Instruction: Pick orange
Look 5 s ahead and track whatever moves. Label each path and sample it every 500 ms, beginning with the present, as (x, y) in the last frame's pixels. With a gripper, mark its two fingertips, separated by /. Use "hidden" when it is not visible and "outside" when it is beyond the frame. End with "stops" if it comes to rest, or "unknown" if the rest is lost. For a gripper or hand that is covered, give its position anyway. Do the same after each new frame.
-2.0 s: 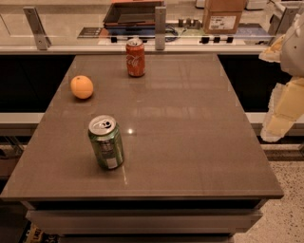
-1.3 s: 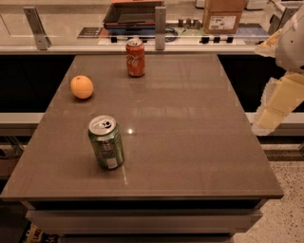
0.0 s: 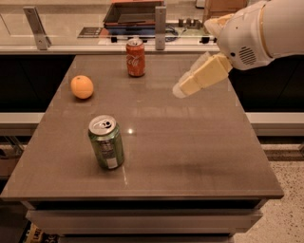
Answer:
robot gripper: (177, 93)/(207, 24) (152, 88)/(187, 23) (129, 88)/(167, 27) (128, 86)/(166, 22) (127, 84)/(167, 21) (127, 82)/(167, 20) (123, 82)/(163, 19) (114, 82)/(152, 22) (105, 85)/(142, 30) (96, 91)/(128, 40) (86, 99)/(115, 49)

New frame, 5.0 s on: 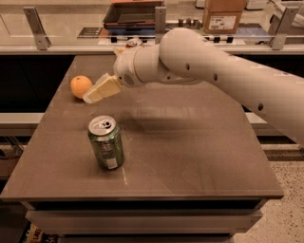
orange: (82, 87) (82, 87) (82, 87) (82, 87) (82, 87) (82, 86) (83, 84) (81, 85) (81, 85) (80, 75) (82, 59)
robot gripper: (86, 99)/(115, 49) (78, 102)/(106, 56) (72, 102)/(100, 58) (72, 99)/(100, 59) (70, 99)/(96, 61) (72, 93)/(89, 70) (73, 89)/(85, 73) (72, 89)/(83, 73) (71, 90)/(83, 73) (71, 81)/(82, 63) (73, 66)/(85, 47)

